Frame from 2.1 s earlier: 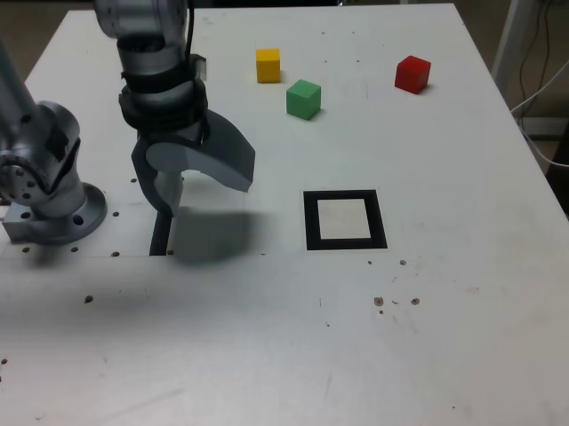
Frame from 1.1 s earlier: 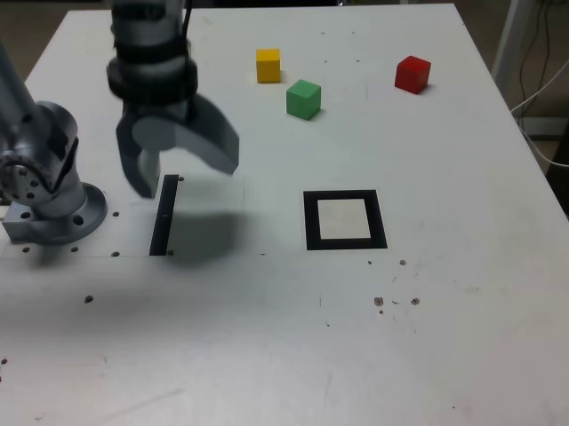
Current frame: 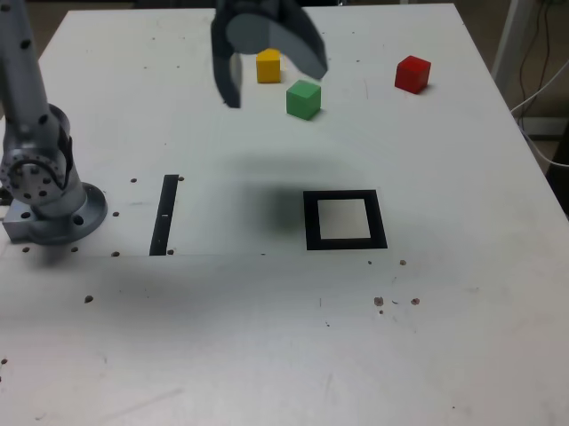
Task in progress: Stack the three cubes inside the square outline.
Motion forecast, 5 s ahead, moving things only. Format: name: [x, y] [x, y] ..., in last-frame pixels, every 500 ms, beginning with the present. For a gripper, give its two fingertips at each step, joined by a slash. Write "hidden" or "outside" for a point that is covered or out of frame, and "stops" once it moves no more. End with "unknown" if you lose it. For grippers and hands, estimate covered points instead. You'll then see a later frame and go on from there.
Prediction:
gripper: [322, 100]/[240, 95] [337, 65]/[260, 63] [365, 36]/[291, 36] [363, 17]/[293, 20] [399, 12]/[331, 16] [449, 35]/[382, 37] [437, 59]/[376, 49] [450, 77]/[392, 61] [443, 88]/[392, 72] [434, 92]/[398, 82] [418, 85]/[401, 81]

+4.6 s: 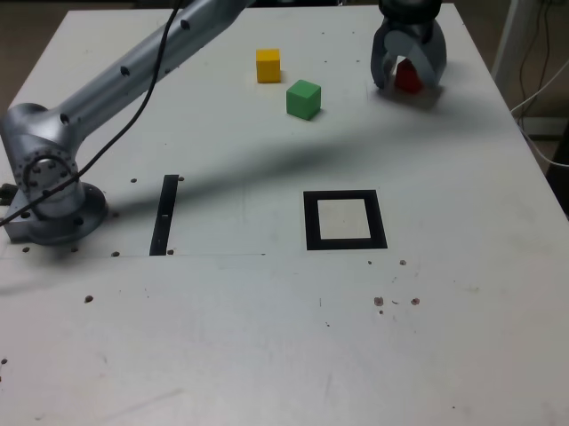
red cube: [411, 75] [407, 75] [397, 68] [371, 69] [332, 95] [332, 133] [336, 166] [336, 188] [338, 202] [339, 206] [338, 207]
gripper: [428, 89]/[399, 81] [419, 85]/[403, 81] [410, 64]/[397, 61] [384, 82]/[369, 77] [337, 96]/[318, 94] [328, 132]/[309, 131] [350, 186]/[331, 185] [338, 202]/[319, 201] [346, 215]/[325, 215] [361, 220]/[328, 219] [392, 215]/[320, 213]

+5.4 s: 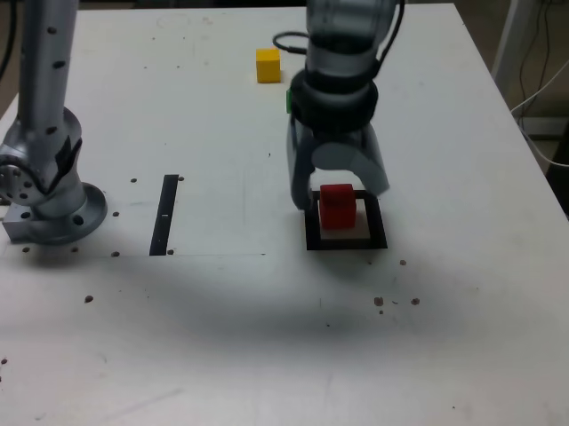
yellow cube: [269, 66] [269, 66] [269, 66] [269, 66] [269, 66] [269, 66] [269, 66] [267, 67] [276, 60] [300, 43] [315, 93]
gripper: [386, 197]/[308, 194] [376, 160]/[294, 156] [359, 106]/[282, 104] [321, 46]/[254, 47] [299, 43]/[238, 40] [299, 56]/[242, 52] [288, 76]/[250, 72] [275, 76]/[253, 74] [271, 71]/[257, 70] [307, 51]/[292, 50] [330, 109]/[312, 108]

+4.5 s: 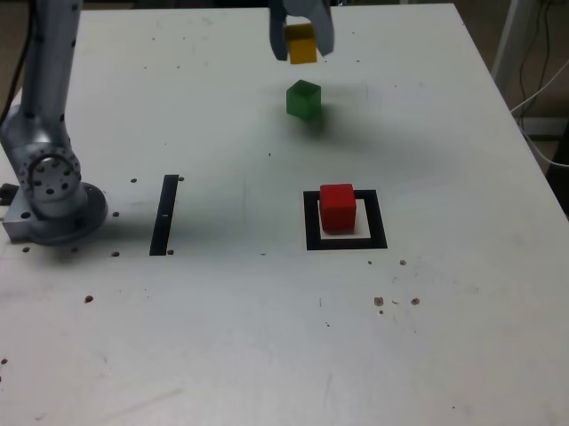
yellow cube: [300, 43] [315, 93] [325, 138] [329, 166] [334, 177] [336, 179] [337, 181] stops
gripper: [307, 51]/[292, 50] [330, 109]/[312, 108] [332, 150]/[313, 148] [336, 181]/[317, 179] [344, 193]/[323, 190] [352, 193]/[320, 190] [377, 196]/[323, 191] [399, 188]/[319, 180] [376, 142]/[297, 135] [336, 88]/[268, 76] [329, 109]/[272, 85]

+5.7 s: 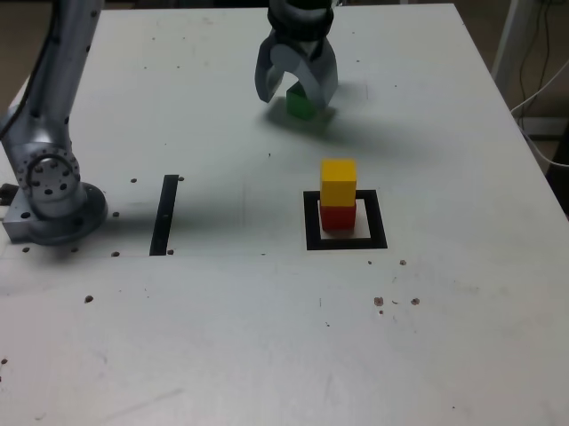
green cube: [303, 99] [302, 99] [312, 89] [322, 78] [324, 94] [325, 117] [325, 139] [331, 145] [336, 150] [337, 153] [338, 156]
gripper: [318, 114]/[279, 96] [315, 113]/[292, 104] [309, 99]/[300, 96] [326, 84]/[318, 83] [316, 95]/[309, 94] [320, 125]/[312, 125] [319, 142]/[312, 142] [327, 152]/[317, 151] [343, 154]/[321, 153] [359, 159]/[323, 157] [390, 158]/[320, 155]

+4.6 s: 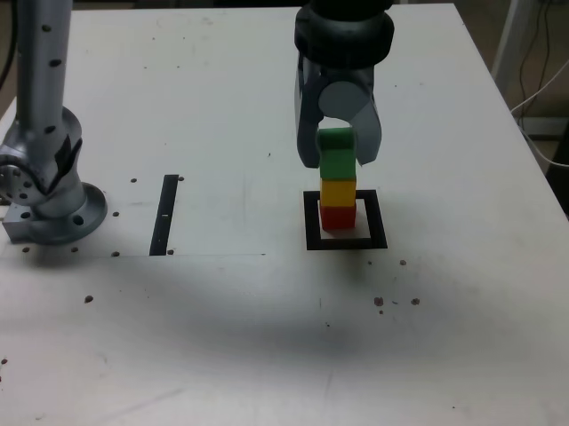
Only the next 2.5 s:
gripper: [364, 159]/[322, 157] [396, 157]/[319, 153] [406, 117]/[313, 120] [360, 80]/[263, 95] [265, 144]/[178, 148] [231, 195]/[148, 192]

